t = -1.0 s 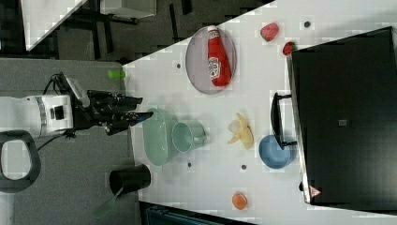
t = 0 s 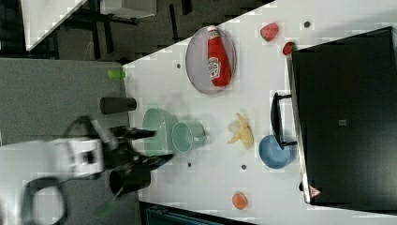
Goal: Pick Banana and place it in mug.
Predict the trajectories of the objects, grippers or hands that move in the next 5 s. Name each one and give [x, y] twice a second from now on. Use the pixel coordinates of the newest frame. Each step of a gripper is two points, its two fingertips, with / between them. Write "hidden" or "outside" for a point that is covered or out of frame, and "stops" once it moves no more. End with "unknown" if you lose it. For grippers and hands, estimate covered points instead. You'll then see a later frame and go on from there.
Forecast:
peeled yellow banana: [242, 132] [242, 132] [241, 133] [240, 134] [237, 136] [230, 140] [193, 132] [174, 147] [160, 160] [168, 153] [180, 143]
black two-finger gripper: [156, 133]/[174, 155] [210, 138]/[229, 151] [223, 136]/[237, 143] [236, 134]/[246, 136] [238, 135]/[245, 134] [228, 139]/[234, 139] [190, 132]/[195, 131] [172, 147]/[177, 147] [158, 160]/[163, 160] [159, 153]/[168, 156] [163, 143]/[176, 150]

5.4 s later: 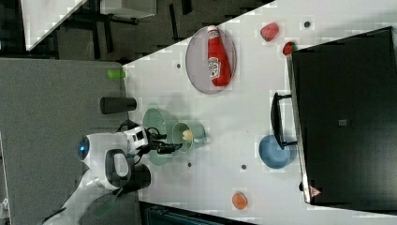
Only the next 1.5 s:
black two-finger gripper: [166, 136]/[182, 145] [135, 141]/[152, 155] [113, 144]/[131, 164] [124, 138]/[139, 173]

